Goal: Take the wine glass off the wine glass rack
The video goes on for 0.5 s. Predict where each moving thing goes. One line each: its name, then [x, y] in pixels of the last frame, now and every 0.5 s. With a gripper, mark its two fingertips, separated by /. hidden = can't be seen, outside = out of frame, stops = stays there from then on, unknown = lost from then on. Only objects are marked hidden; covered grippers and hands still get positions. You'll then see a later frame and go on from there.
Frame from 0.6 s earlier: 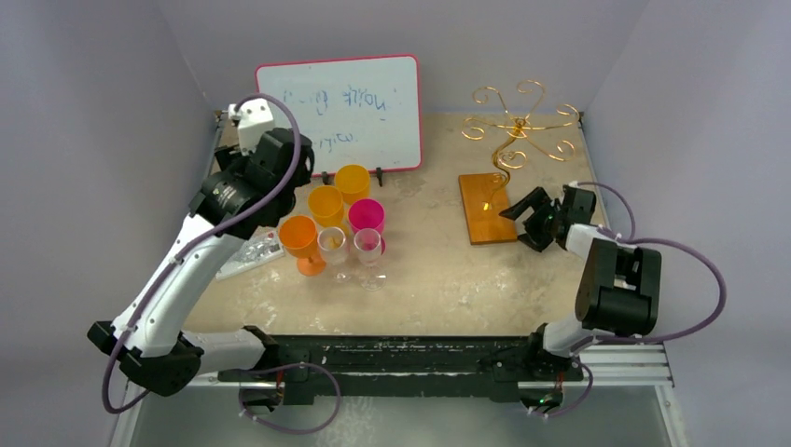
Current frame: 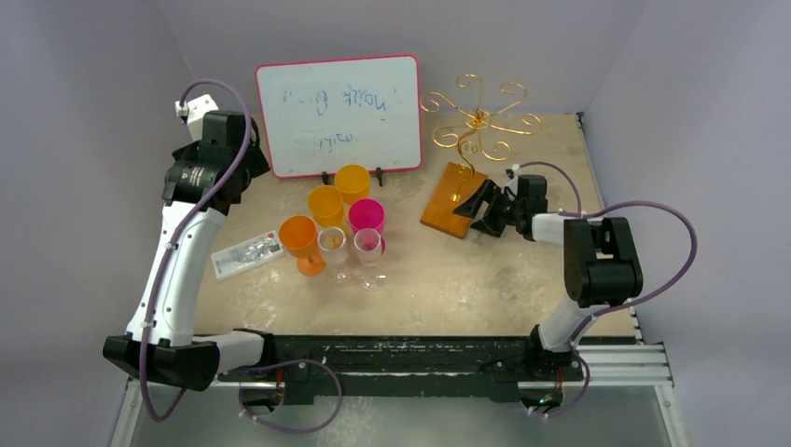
robot's left gripper: [211, 181]/[249, 163] [187, 195]/[226, 171]
robot's right gripper: [456, 211]/[472, 224] [518, 199]/[542, 223]

